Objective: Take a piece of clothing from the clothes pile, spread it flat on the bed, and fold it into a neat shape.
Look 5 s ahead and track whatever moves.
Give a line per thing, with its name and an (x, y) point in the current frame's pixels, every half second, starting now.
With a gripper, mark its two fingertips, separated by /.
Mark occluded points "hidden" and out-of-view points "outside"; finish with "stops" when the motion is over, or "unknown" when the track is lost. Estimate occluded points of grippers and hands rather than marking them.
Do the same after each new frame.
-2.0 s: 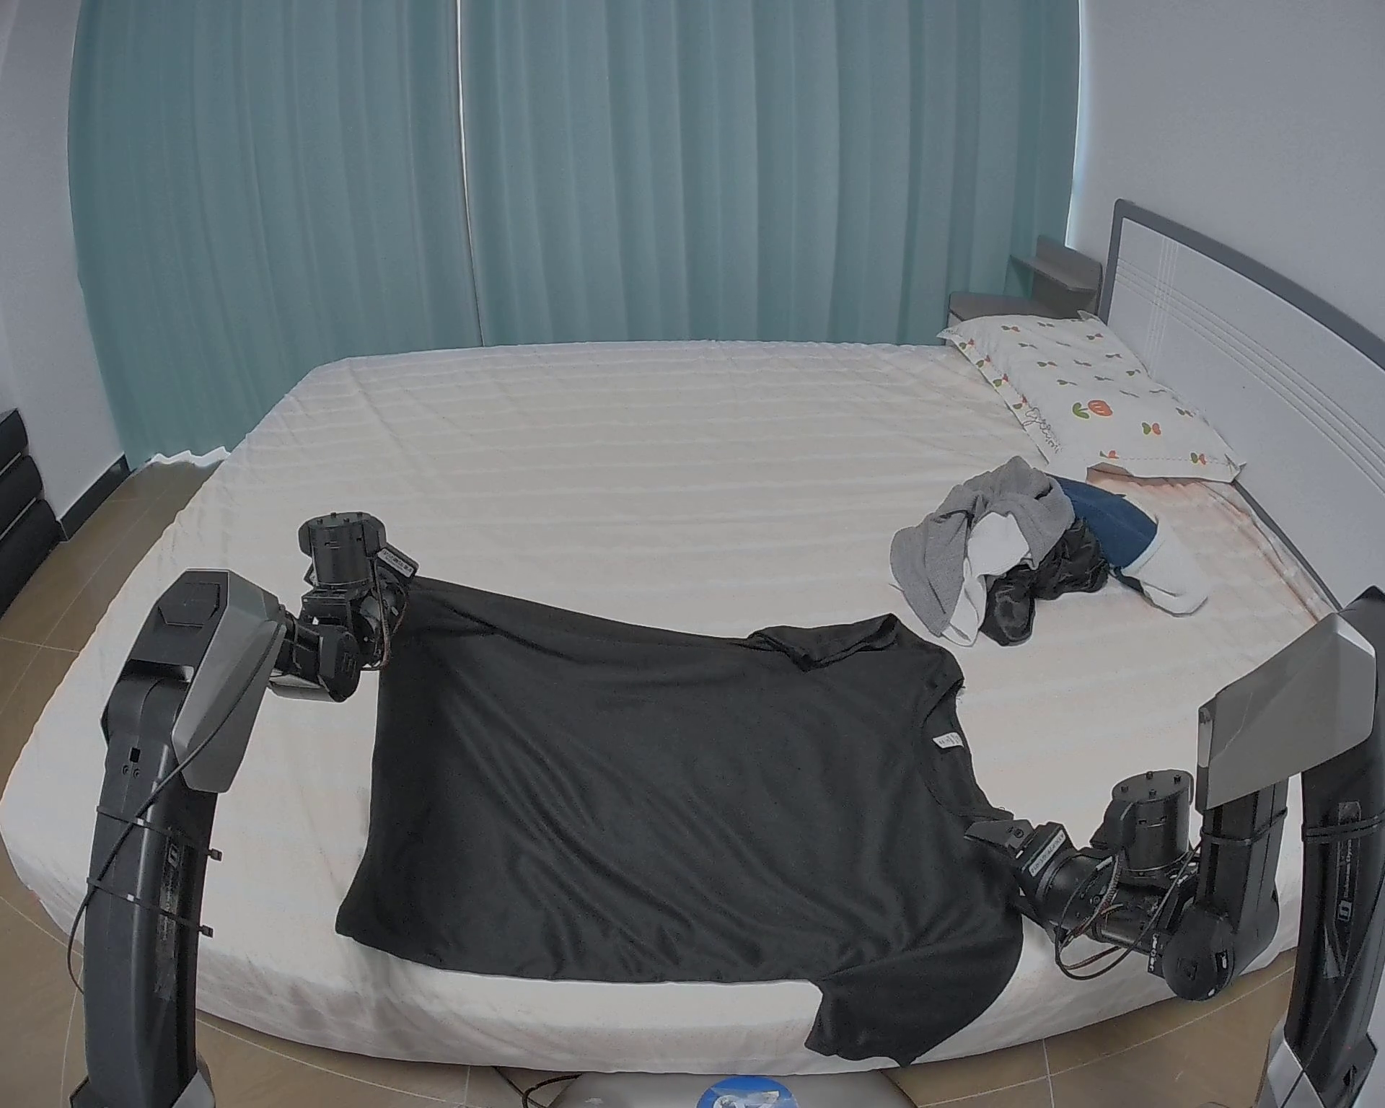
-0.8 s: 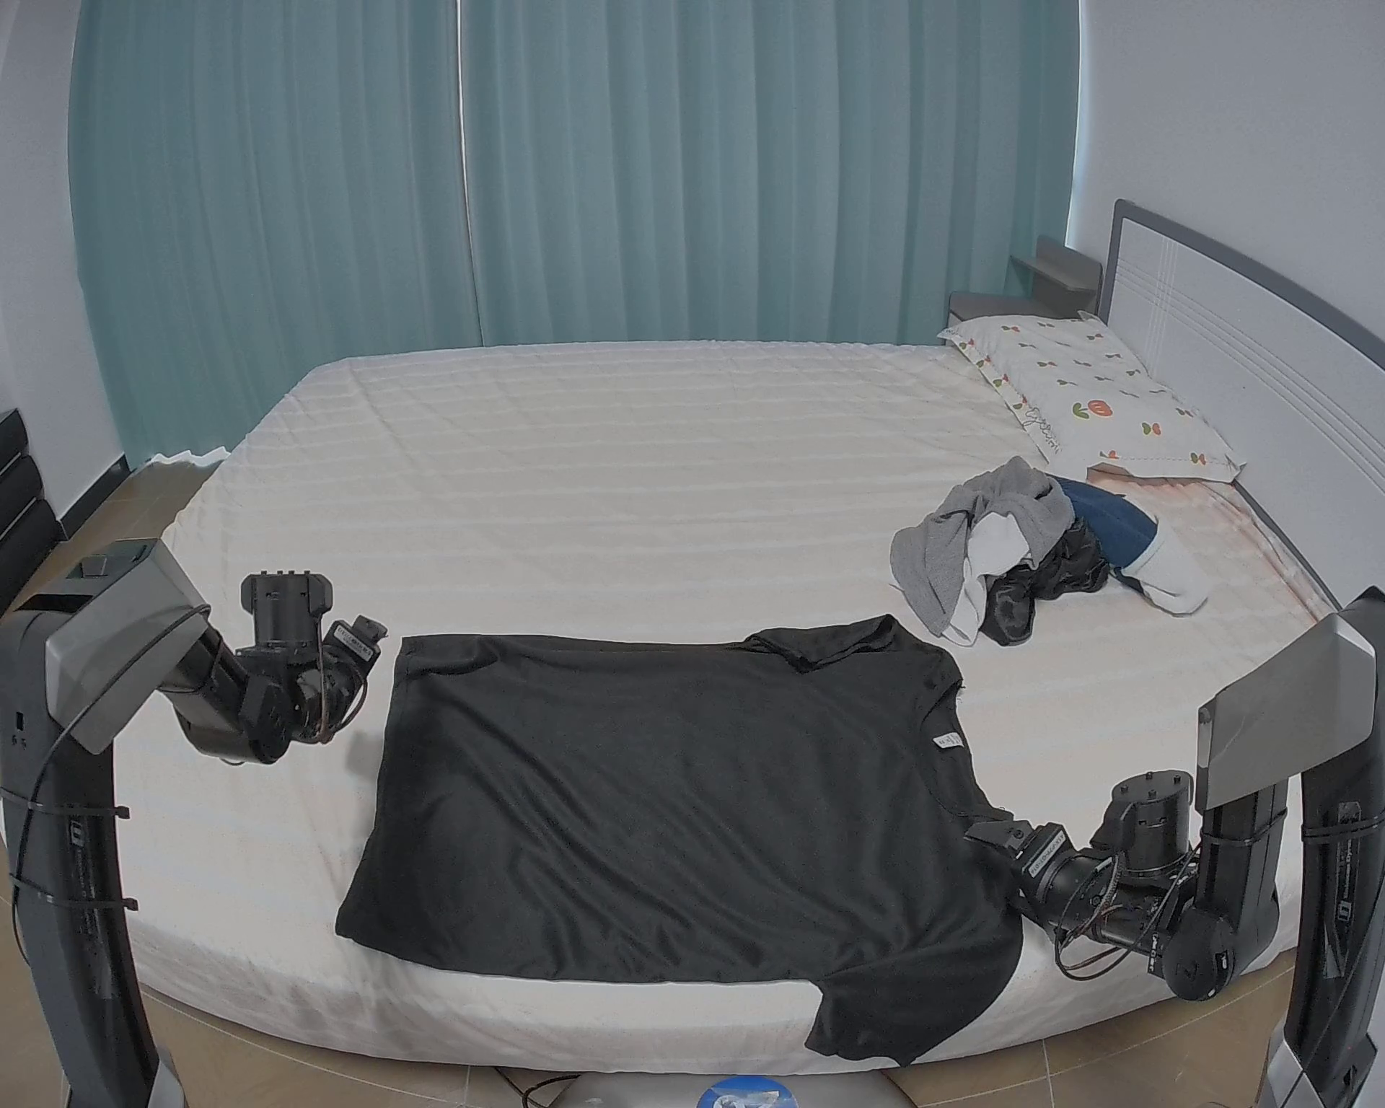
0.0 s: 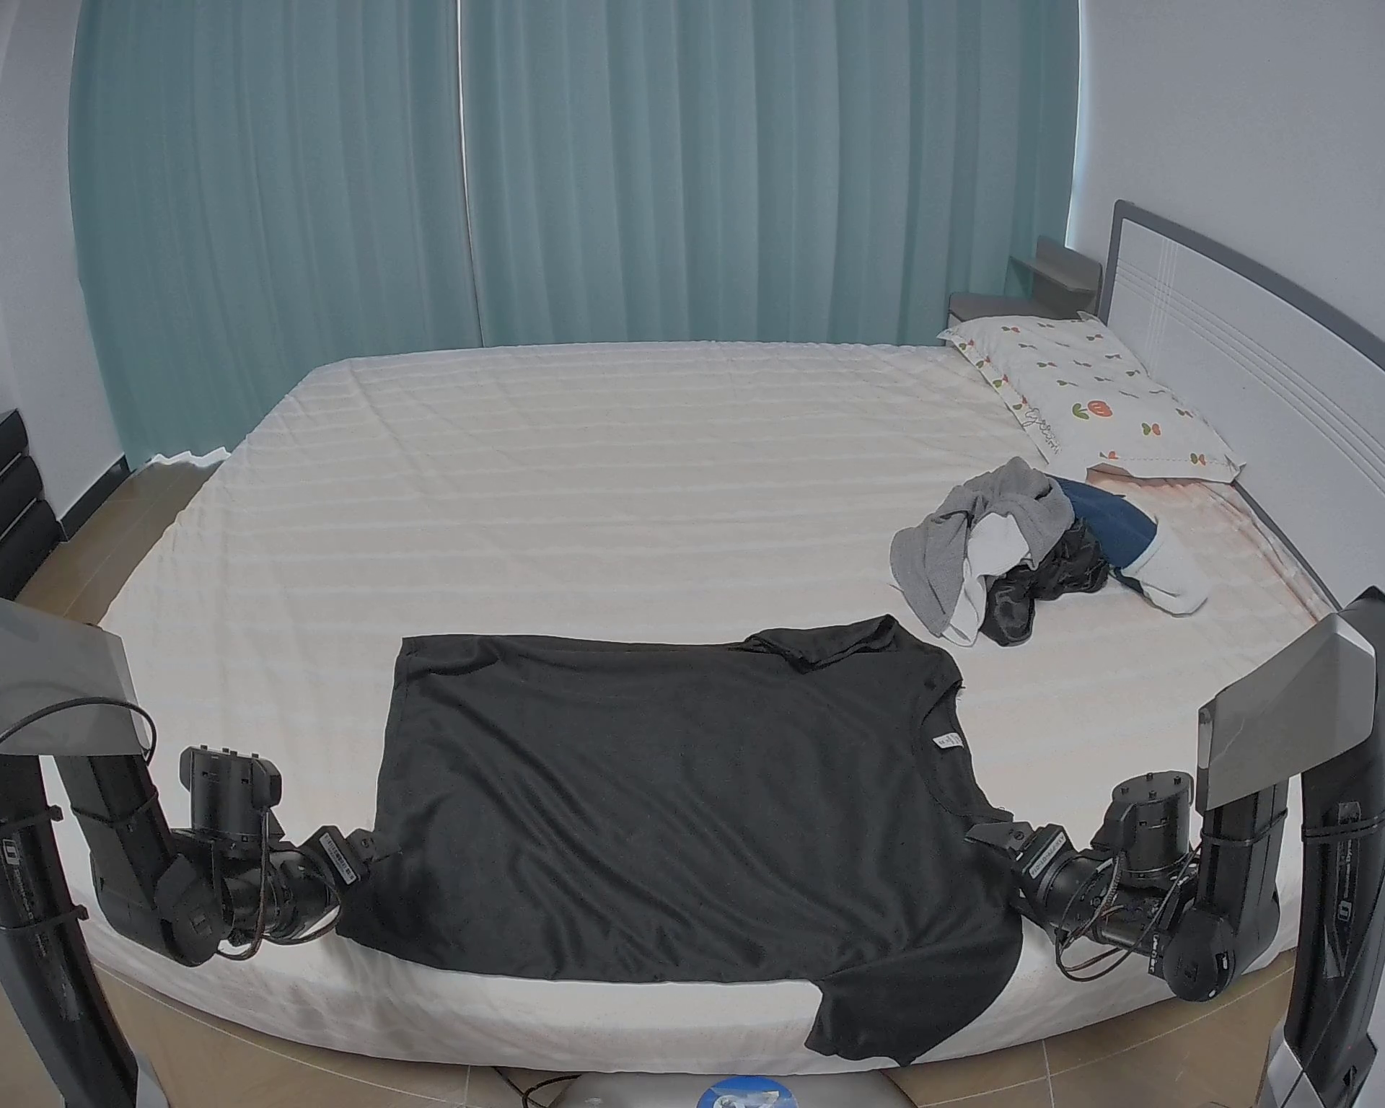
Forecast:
black T-shirt: (682, 816) (682, 816) (682, 816) (682, 818) (683, 827) (684, 833) (685, 836) (686, 839) (708, 842) (738, 857) (738, 875)
robot's left gripper: (331, 900)/(396, 848) (348, 922)/(409, 880) (362, 931)/(367, 929) (350, 947)/(356, 945) (323, 963)/(328, 962) (316, 981)/(322, 980) (292, 959)/(372, 941) (288, 906)/(358, 873) (305, 902)/(367, 857) (327, 912)/(381, 855) (349, 917)/(403, 857)
robot's right gripper: (976, 825)/(1016, 891) (976, 825)/(1016, 891) (992, 836)/(1045, 889) (981, 903)/(1029, 931) (1027, 931)/(1032, 933) (1030, 937)/(1034, 938) (1008, 885)/(1077, 917) (1018, 815)/(1075, 865) (975, 779)/(1034, 828) (944, 727)/(1007, 780) (899, 638)/(963, 695)

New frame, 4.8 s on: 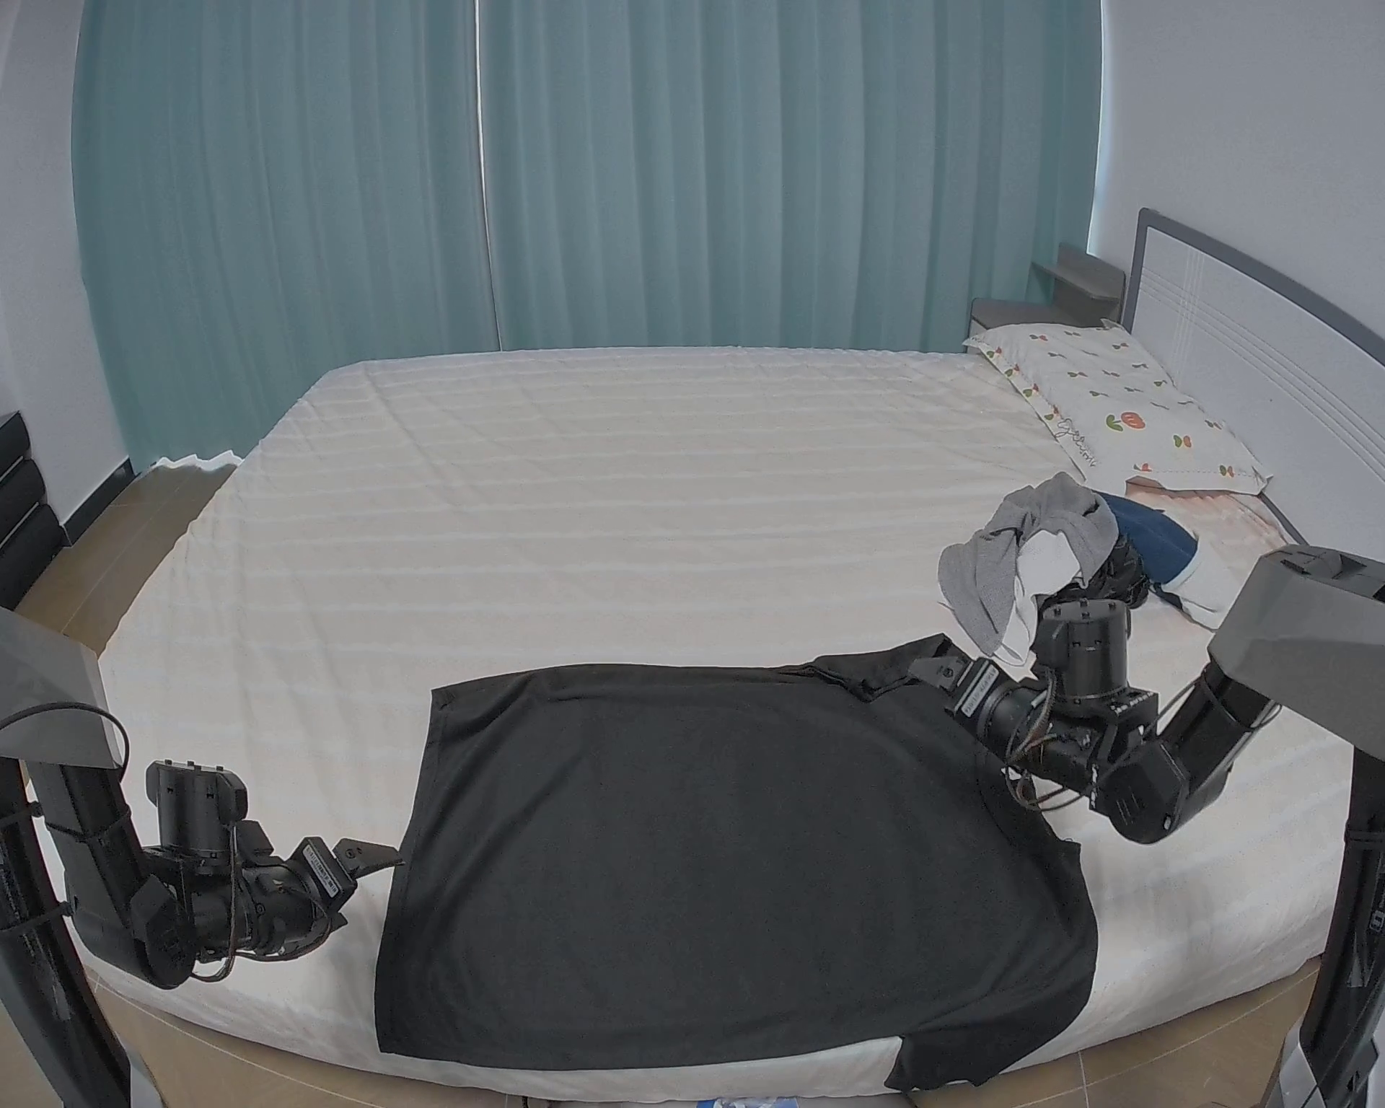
robot's right gripper: (917, 654)/(981, 712) (897, 638)/(958, 693) (893, 623)/(944, 671) (912, 569)/(914, 572) (898, 582)/(916, 599) (898, 580)/(956, 620) (936, 604)/(993, 641) (940, 636)/(995, 671) (976, 628)/(979, 630) (982, 602)/(985, 604) (958, 593)/(1013, 631)

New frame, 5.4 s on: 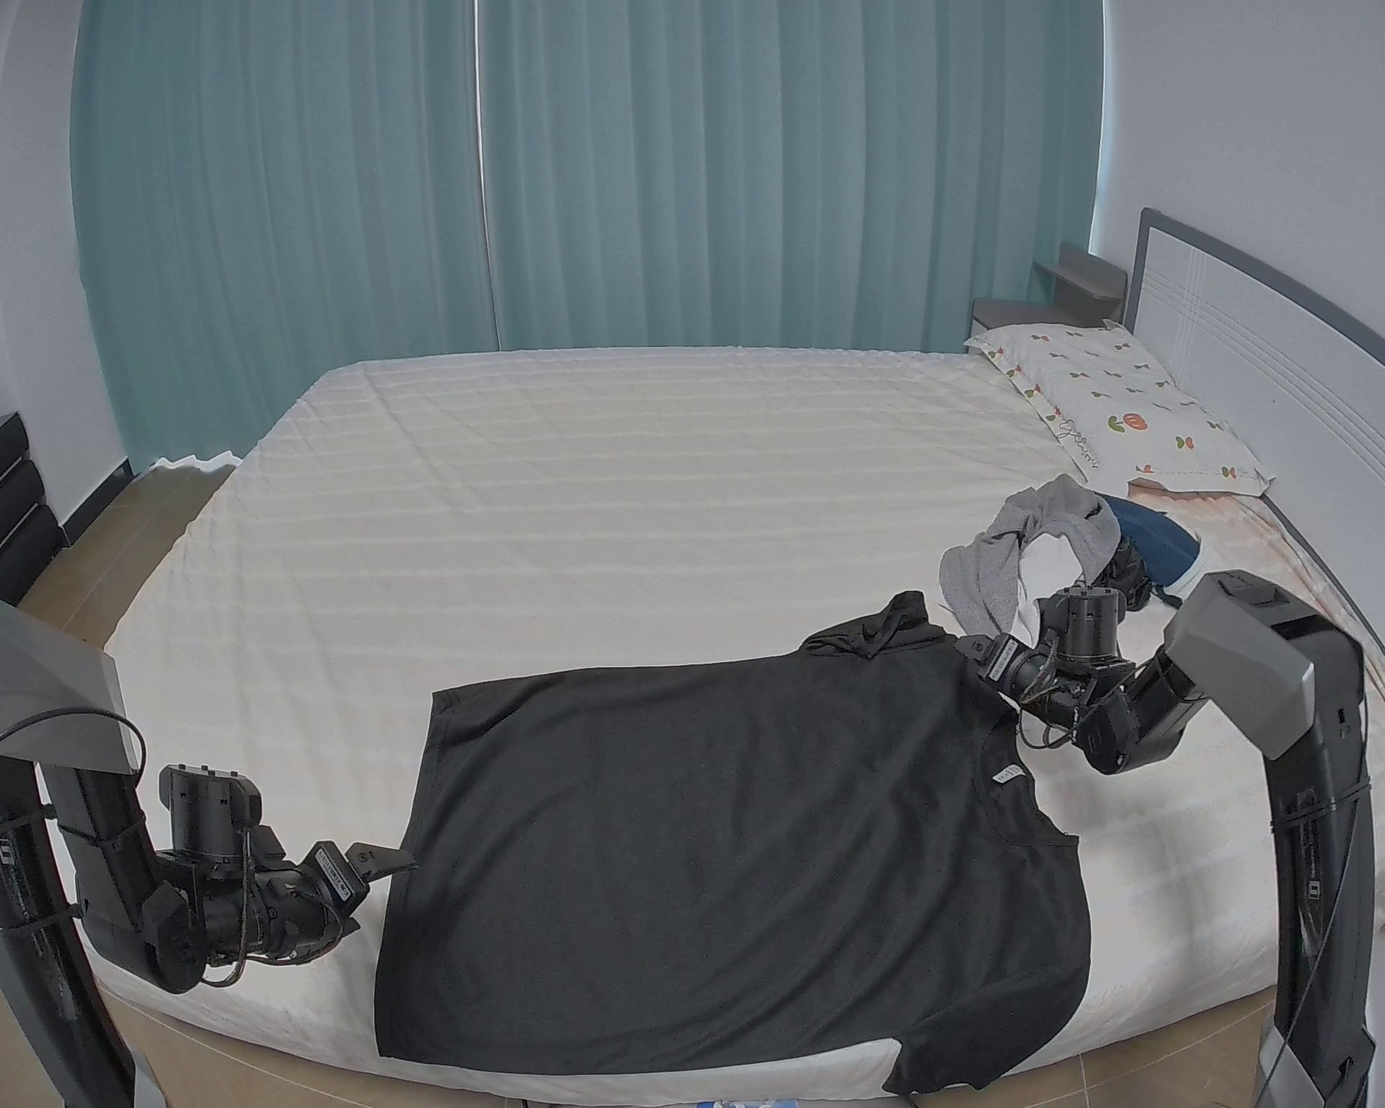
black T-shirt: (738, 866) (738, 866) (738, 866) (738, 865) (738, 836) (738, 805) stops
robot's left gripper: (356, 920)/(410, 859) (362, 918)/(412, 854) (374, 926)/(424, 862) (376, 927)/(426, 863) (376, 926)/(426, 862) (369, 933)/(436, 897) (382, 954)/(464, 942) (392, 948)/(473, 938) (392, 962)/(473, 955) (403, 969)/(473, 964) (418, 964)/(422, 963)
robot's right gripper: (968, 636)/(1027, 677) (996, 718)/(1055, 772) (1020, 809)/(1061, 876) (1018, 817)/(1066, 874) (1022, 833)/(1074, 884) stops

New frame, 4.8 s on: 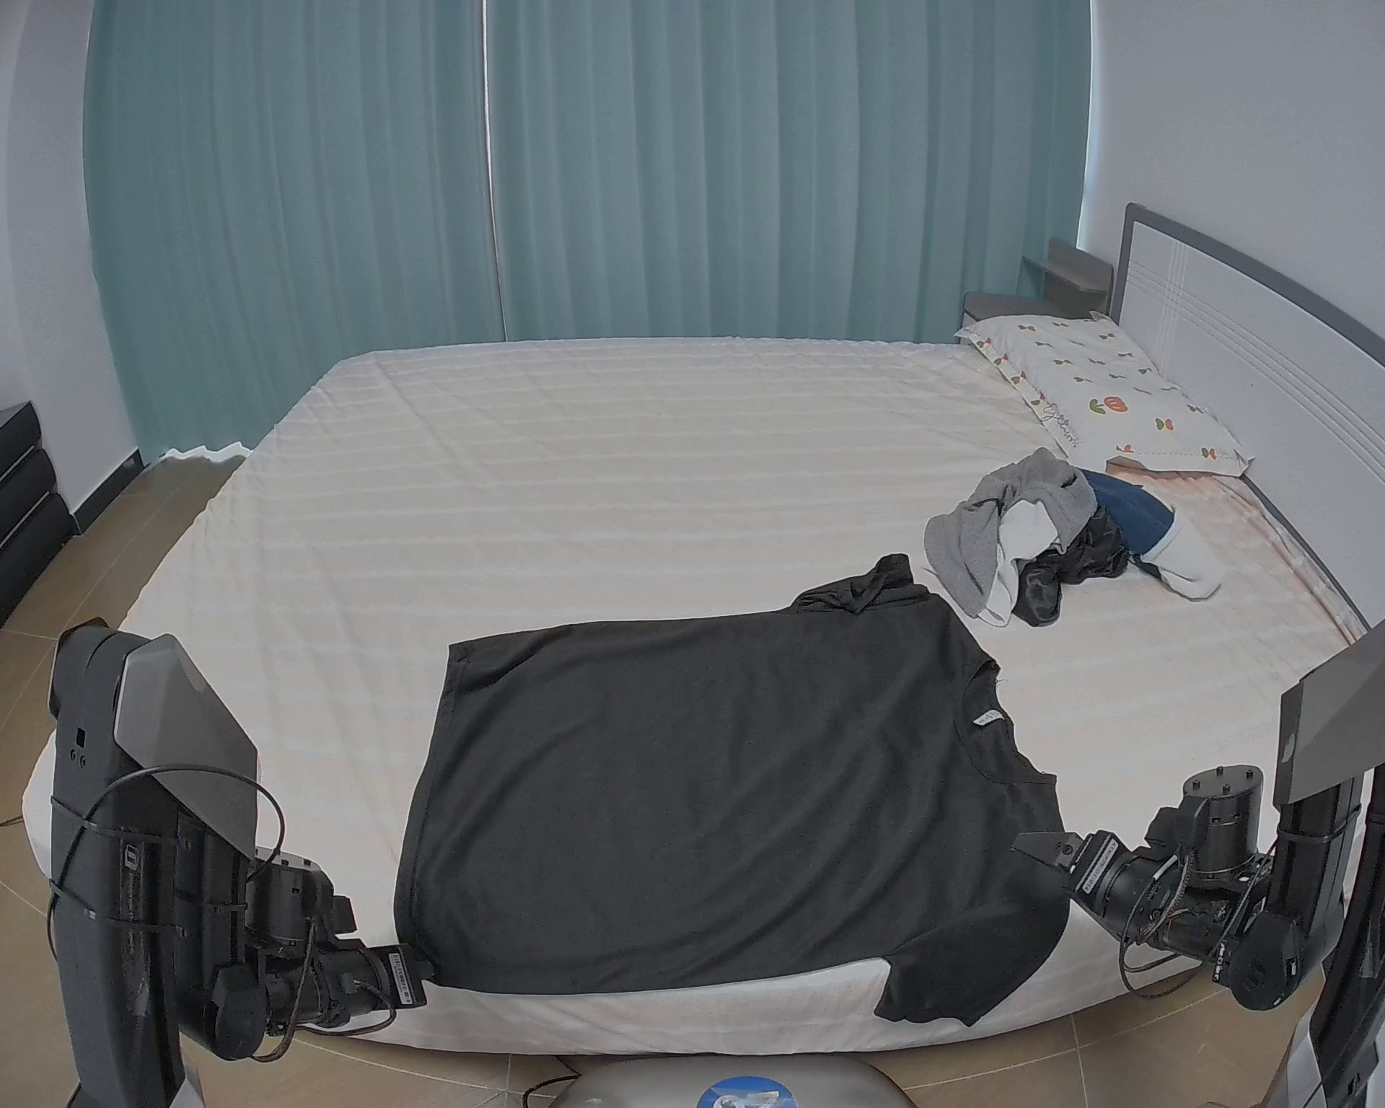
robot's left gripper: (423, 967)/(427, 966) (415, 945)/(419, 944) (404, 914)/(407, 911) (397, 903)/(400, 900) (388, 897)/(391, 893) (387, 892)/(390, 889) (387, 892)/(390, 889) (387, 896)/(394, 889) (394, 934)/(470, 912) (418, 943)/(502, 935) (417, 952)/(503, 948)
robot's right gripper: (1023, 832)/(1076, 883) (1022, 839)/(1082, 880) (1039, 844)/(1104, 875) (1041, 847)/(1061, 857) (1054, 774)/(1057, 777) (1030, 755)/(1085, 796) (1030, 814)/(1088, 854) (1015, 865)/(1079, 900) stops

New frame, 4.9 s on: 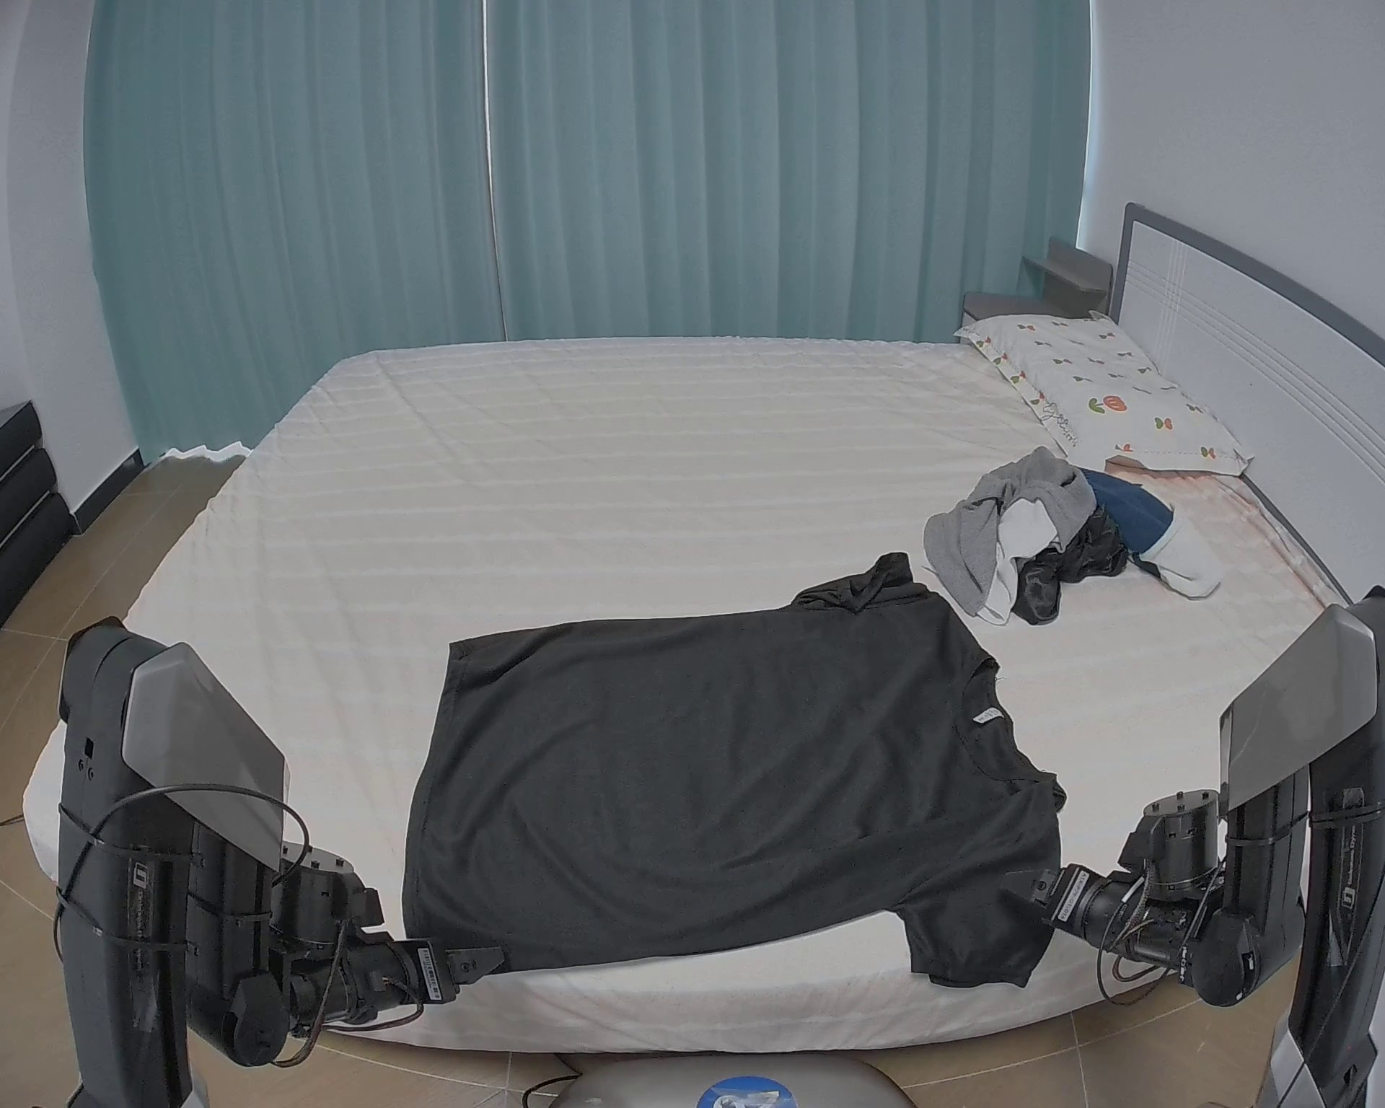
black T-shirt: (736, 783) (736, 783) (736, 785) (736, 787) (736, 788) (738, 788) (740, 797) (740, 811) (740, 832) (738, 861) (738, 820)
robot's left gripper: (413, 956)/(499, 952) (449, 959)/(469, 958) (443, 961)/(448, 961) (447, 949)/(452, 947) (447, 948)/(452, 946) (439, 941)/(444, 939) (422, 935)/(427, 934) (399, 936)/(405, 935) (383, 970)/(389, 970) (367, 1014)/(374, 1015) (377, 918)/(382, 916)
robot's right gripper: (1011, 872)/(1076, 905) (1011, 872)/(1076, 905) (1013, 872)/(1078, 905) (996, 864)/(1058, 897) (1029, 878)/(1033, 880) (1069, 884)/(1072, 886) (1083, 931)/(1087, 932) (1086, 959)/(1090, 959) (1099, 992)/(1103, 991) (1110, 996)/(1114, 995) (1106, 902)/(1110, 902)

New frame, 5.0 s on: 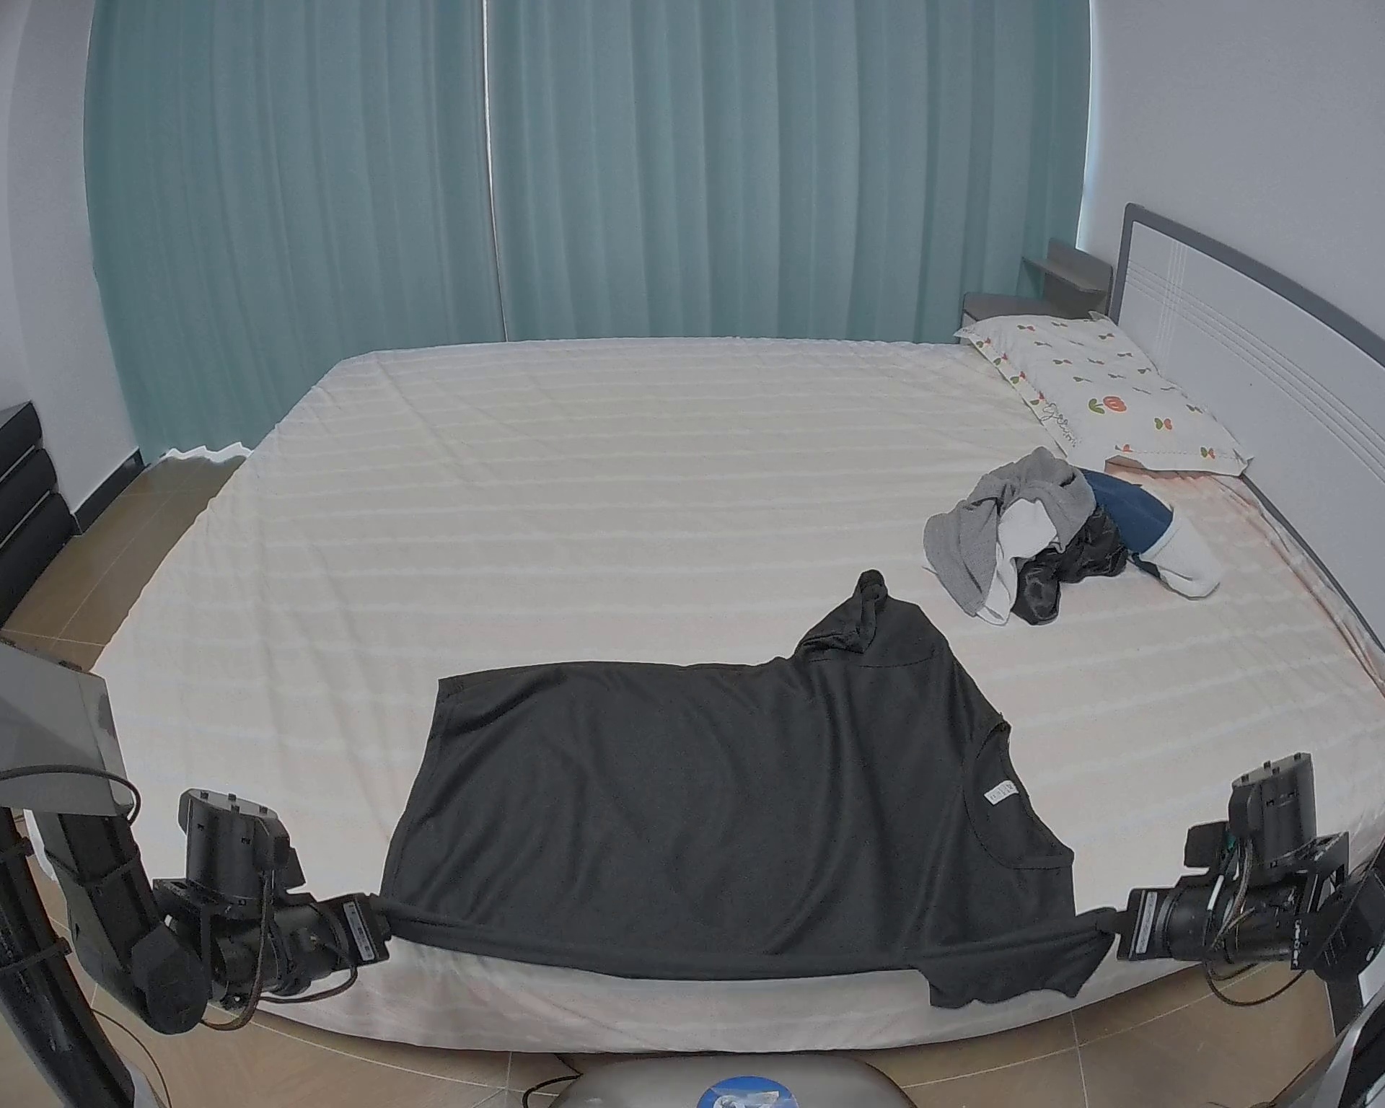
black T-shirt: (738, 820) (741, 805) (742, 795) stops
robot's left gripper: (377, 918)/(382, 916) (393, 863)/(398, 860) (415, 842)/(419, 838) (428, 824)/(432, 820) (409, 841)/(456, 767) (388, 812)/(412, 723) (377, 805)/(397, 714) stops
robot's right gripper: (1106, 902)/(1110, 902) (1098, 828)/(1102, 829) (1075, 788)/(1079, 789) (1052, 768)/(1056, 770) (1015, 746)/(1073, 782) (1021, 758)/(1071, 815) (984, 807)/(1027, 871) (968, 808)/(1012, 871) (990, 839)/(994, 844) (997, 836)/(999, 840) (1005, 832)/(1007, 836)

